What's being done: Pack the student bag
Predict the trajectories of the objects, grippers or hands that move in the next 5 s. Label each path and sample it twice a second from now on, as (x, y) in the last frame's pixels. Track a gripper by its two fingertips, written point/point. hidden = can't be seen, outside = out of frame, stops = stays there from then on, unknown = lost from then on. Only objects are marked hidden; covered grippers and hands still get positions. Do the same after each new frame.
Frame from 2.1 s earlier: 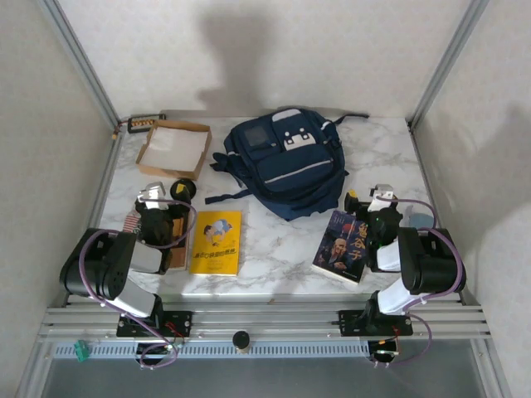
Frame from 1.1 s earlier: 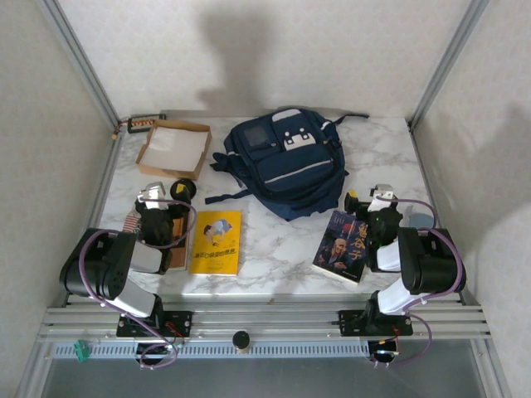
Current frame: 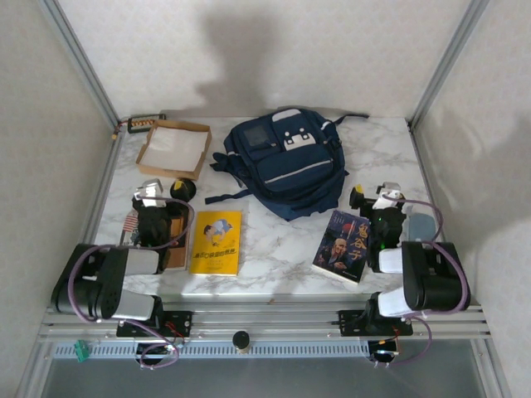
navy backpack: (286, 163) (286, 163) (286, 163) (286, 163) (286, 163) (286, 163) (289, 163) (288, 165) (279, 171) (275, 174) (275, 174)
black round disc: (183, 190) (183, 190) (183, 190) (183, 190) (183, 190) (183, 190) (183, 190) (181, 190) (171, 192) stops
robot's left gripper: (147, 189)/(176, 182) (139, 177)/(165, 165) (159, 193)/(175, 176) (207, 211)/(223, 196) (249, 209)/(266, 194) (263, 210)/(280, 194) (264, 202)/(281, 187) (241, 180)/(260, 165) (215, 166)/(236, 152) (237, 195)/(259, 183) (249, 212)/(271, 199)
robot's right gripper: (360, 186)/(389, 190) (375, 164)/(399, 179) (351, 176)/(372, 190) (316, 178)/(338, 189) (324, 173)/(345, 183) (327, 176)/(334, 180) (330, 174)/(331, 174) (301, 193)/(302, 193) (273, 199)/(287, 207) (308, 180)/(328, 194) (303, 180)/(321, 192)

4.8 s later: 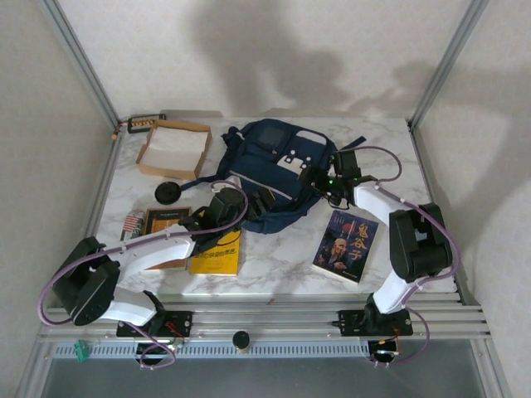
navy backpack: (275, 174) (275, 173) (282, 174) (288, 174) (291, 175) (284, 177) (276, 179) (270, 181) stops
robot's left gripper: (248, 207)/(269, 195) (250, 216)/(272, 203) (251, 224)/(273, 212) (242, 203)/(264, 191) (234, 183)/(257, 173) (242, 206)/(265, 202) (273, 237)/(287, 240) (290, 227)/(304, 232) (296, 213)/(303, 215) (299, 212)/(300, 212) (292, 216)/(293, 216)
robot's right gripper: (302, 180)/(322, 193) (315, 175)/(332, 187) (316, 181)/(322, 185) (320, 169)/(321, 170) (312, 202)/(313, 203) (309, 207)/(310, 208) (305, 202)/(306, 204) (303, 198)/(303, 200) (302, 196)/(302, 197) (302, 193)/(302, 195) (304, 192)/(304, 193)

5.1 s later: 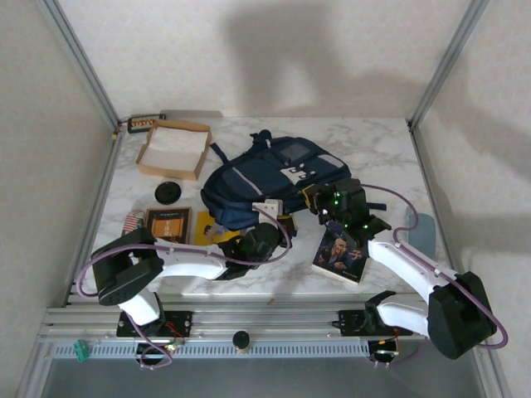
navy backpack: (270, 180) (278, 174) (280, 172) (282, 172) (283, 171) (294, 168) stops
robot's left gripper: (290, 217)/(291, 217) (275, 219)/(276, 219) (287, 214)/(287, 214) (289, 214)/(289, 214) (290, 214)/(291, 215) (279, 215)/(279, 215) (282, 217)/(282, 217) (284, 216)/(285, 216) (284, 216)/(285, 216) (267, 208)/(267, 208) (265, 207)/(265, 207)
robot's right gripper: (305, 191)/(305, 193) (318, 182)/(318, 184) (322, 177)/(330, 195) (306, 197)/(319, 220) (301, 195)/(305, 207) (324, 183)/(325, 184) (323, 179)/(335, 195) (295, 203)/(308, 226) (302, 206)/(304, 212) (323, 194)/(324, 196) (322, 181)/(337, 188)

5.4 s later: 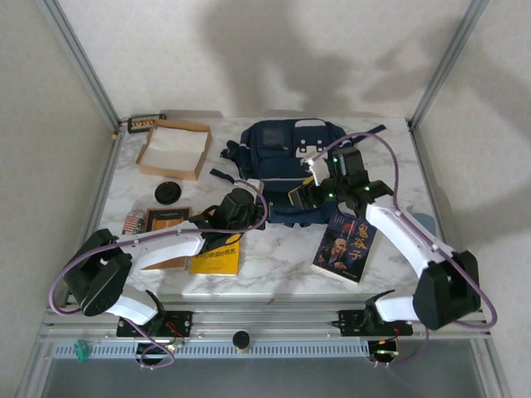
navy backpack: (295, 170) (295, 170) (295, 170) (296, 172) (291, 174) (281, 179) stops
robot's left gripper: (266, 206)/(266, 206) (266, 206)/(267, 206) (266, 206)/(267, 206) (253, 192)/(253, 192) (224, 177)/(225, 177) (218, 179)/(227, 176) (237, 196)/(251, 193) (287, 246)/(303, 247) (317, 250)/(334, 251) stops
robot's right gripper: (290, 195)/(304, 185) (278, 215)/(282, 200) (275, 210)/(276, 205) (281, 201)/(281, 200) (279, 201)/(279, 200) (269, 205)/(272, 195) (300, 183)/(321, 179) (351, 220)/(371, 241) (355, 237)/(370, 260) (354, 239)/(366, 258) (358, 237)/(365, 247)

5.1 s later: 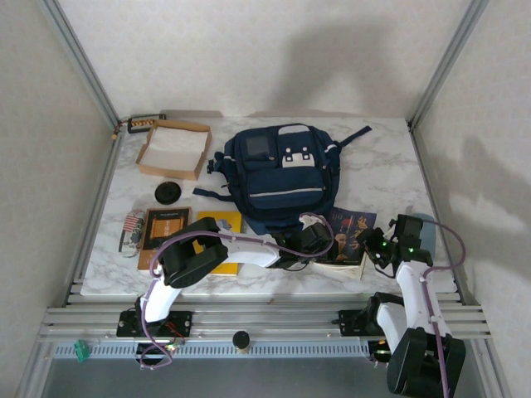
dark blue portrait book: (345, 241) (345, 241) (363, 222) (334, 201) (305, 181) (287, 170) (281, 165) (283, 164) (290, 157) (293, 154) (312, 154)
robot's left gripper: (318, 247)/(334, 248) (319, 247)/(335, 247) (317, 231)/(338, 230) (263, 187)/(284, 182) (239, 180)/(256, 174) (250, 179)/(256, 174) (266, 184)/(270, 182) (272, 180)/(272, 179) (281, 169)/(282, 169) (283, 168)/(284, 168) (279, 167)/(285, 167)
robot's right gripper: (358, 239)/(363, 246) (361, 241)/(362, 242) (375, 215)/(376, 216) (360, 177)/(361, 177) (318, 170)/(318, 170) (308, 169)/(308, 169) (303, 163)/(303, 163) (303, 165)/(306, 168) (311, 173)/(311, 182) (313, 172)/(313, 175) (323, 171)/(324, 172)

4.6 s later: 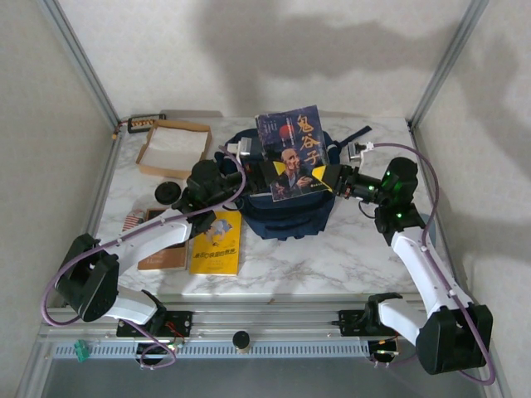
dark blue portrait book: (294, 153) (316, 154) (335, 162) (355, 170) (364, 174) (368, 175) (338, 194) (308, 190) (292, 180) (292, 174) (291, 174)
robot's left gripper: (283, 168)/(284, 167) (275, 168)/(283, 170) (281, 200)/(294, 212) (284, 197)/(296, 212) (291, 197)/(296, 206) (297, 188)/(298, 189) (298, 147)/(299, 148) (299, 152)/(301, 152) (301, 154)/(302, 154) (301, 152)/(302, 153) (304, 155)/(305, 156)
robot's right gripper: (313, 173)/(313, 174) (330, 171)/(331, 173) (363, 179)/(365, 181) (370, 186)/(371, 188) (369, 187)/(370, 189) (371, 189)/(373, 192) (354, 202)/(356, 205) (307, 205)/(309, 207) (294, 180)/(301, 185) (303, 184)/(321, 195) (295, 197)/(304, 201)

